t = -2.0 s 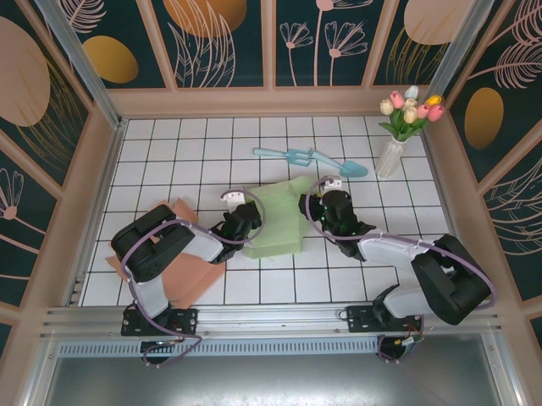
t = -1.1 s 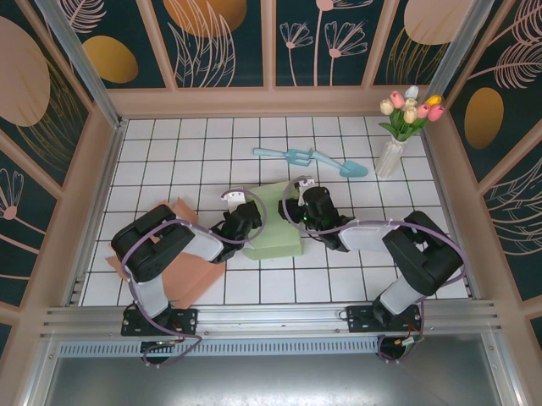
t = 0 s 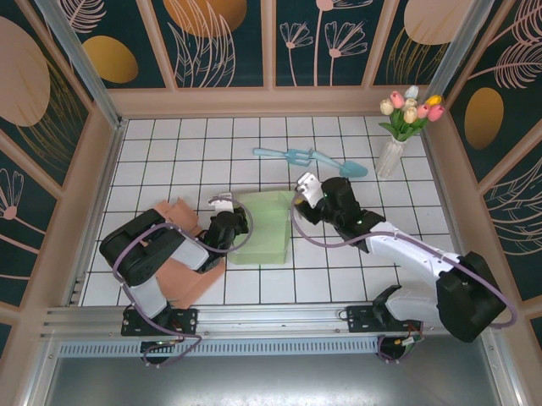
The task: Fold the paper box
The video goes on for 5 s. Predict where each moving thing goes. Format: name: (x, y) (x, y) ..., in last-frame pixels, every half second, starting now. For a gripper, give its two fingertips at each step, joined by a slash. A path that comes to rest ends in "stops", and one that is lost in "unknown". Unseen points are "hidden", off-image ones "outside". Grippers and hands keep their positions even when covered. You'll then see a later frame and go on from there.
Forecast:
green paper box: (261, 228) (261, 229) (261, 228) (259, 226) (261, 222) (268, 216) (274, 213) (273, 218) (270, 225) (274, 223) (279, 227)
robot's left gripper: (238, 206)/(240, 206) (241, 207)/(243, 207) (241, 206)/(243, 206) (241, 204)/(243, 204) (240, 204)/(241, 204) (243, 204)/(244, 203) (246, 202)/(248, 202) (246, 202)/(248, 202) (248, 204)/(249, 203) (256, 196)/(257, 197) (262, 197)/(263, 198)
robot's right gripper: (299, 200)/(307, 191) (295, 213)/(301, 203) (292, 210)/(298, 203) (282, 213)/(287, 206) (278, 203)/(285, 197) (287, 188)/(288, 188) (290, 181)/(292, 181) (285, 187)/(295, 182) (311, 180)/(323, 177) (321, 191)/(336, 187) (341, 217)/(355, 210)

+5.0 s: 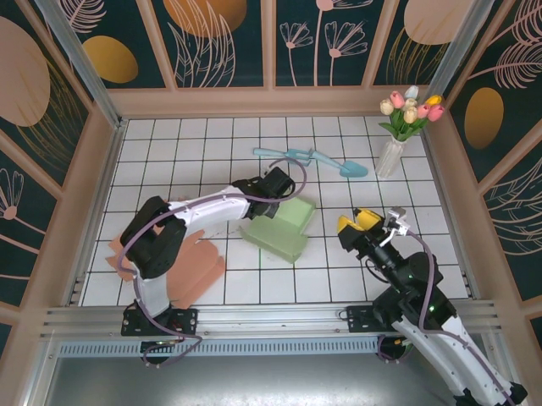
green paper box: (279, 227) (273, 227) (282, 216) (286, 208) (286, 208) (287, 209) (287, 195) (282, 206) (274, 213) (274, 217) (273, 218)
robot's left gripper: (262, 198)/(263, 199) (262, 204)/(263, 206) (269, 186)/(273, 191) (274, 155)/(284, 163) (256, 173)/(281, 166) (267, 195)/(272, 193) (269, 174)/(271, 174) (273, 185)/(274, 186) (257, 201)/(257, 203) stops
robot's right gripper: (341, 217)/(354, 210) (335, 228)/(347, 219) (335, 228)/(347, 219) (335, 227)/(348, 219) (335, 227)/(348, 219) (335, 228)/(347, 219) (334, 226)/(347, 219) (323, 210)/(342, 204) (314, 192)/(328, 177) (299, 201)/(304, 181) (282, 209)/(281, 192)

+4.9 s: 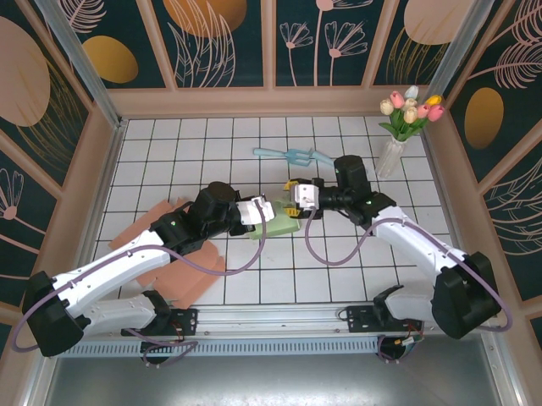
green paper box: (274, 217) (271, 222) (278, 207) (281, 199) (281, 200) (281, 204) (280, 207) (284, 213) (282, 223) (275, 234) (271, 234)
robot's left gripper: (260, 203)/(260, 205) (260, 204)/(260, 205) (258, 186)/(263, 198) (191, 121)/(224, 121) (227, 165)/(243, 153) (251, 173)/(266, 162) (254, 179)/(264, 170) (254, 197)/(260, 192) (256, 205)/(262, 201) (246, 212)/(252, 209) (240, 218)/(246, 214)
robot's right gripper: (285, 208)/(284, 191) (281, 205)/(280, 200) (288, 193)/(288, 193) (303, 182)/(303, 182) (302, 184)/(302, 184) (301, 184)/(301, 183) (299, 189)/(299, 188) (298, 204)/(298, 200) (309, 208)/(308, 193) (307, 190)/(316, 173) (295, 209)/(319, 211)

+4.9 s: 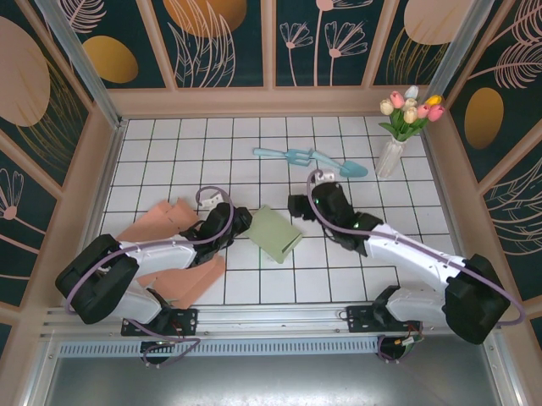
green paper box: (273, 233) (267, 236) (265, 232) (270, 228) (274, 225) (274, 226) (274, 227) (275, 227) (275, 227) (277, 225) (278, 224)
robot's left gripper: (241, 216)/(247, 213) (237, 221)/(243, 217) (224, 221)/(236, 215) (221, 217)/(235, 213) (235, 209)/(255, 201) (242, 224)/(260, 214) (243, 230)/(260, 219) (243, 236)/(261, 225) (247, 236)/(263, 226) stops
robot's right gripper: (294, 197)/(318, 195) (281, 230)/(303, 234) (276, 233)/(298, 235) (286, 224)/(306, 223) stops

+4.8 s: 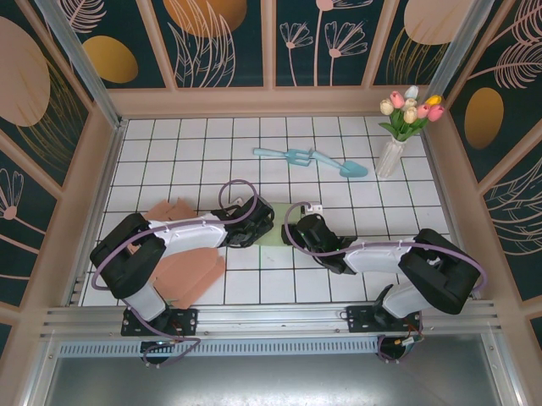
robot's right gripper: (287, 226)/(308, 225) (286, 227)/(308, 226) (291, 233)/(309, 233) (289, 238)/(304, 238) (293, 237)/(306, 237) (294, 237)/(307, 237) (294, 237)/(306, 236) (295, 232)/(308, 232) (293, 231)/(308, 231) (293, 233)/(311, 233) (300, 230)/(319, 230)

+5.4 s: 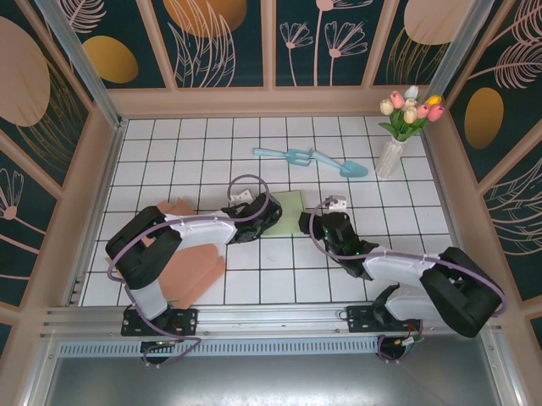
robot's left gripper: (254, 223)/(268, 214) (251, 218)/(268, 213) (247, 227)/(267, 215) (253, 237)/(271, 224) (245, 234)/(263, 221) (248, 228)/(268, 213) (255, 232)/(273, 217) (256, 232)/(274, 216) (252, 229)/(271, 214) (242, 225)/(262, 212) (250, 225)/(271, 211)
robot's right gripper: (306, 213)/(324, 215) (296, 208)/(310, 210) (297, 213)/(310, 215) stops

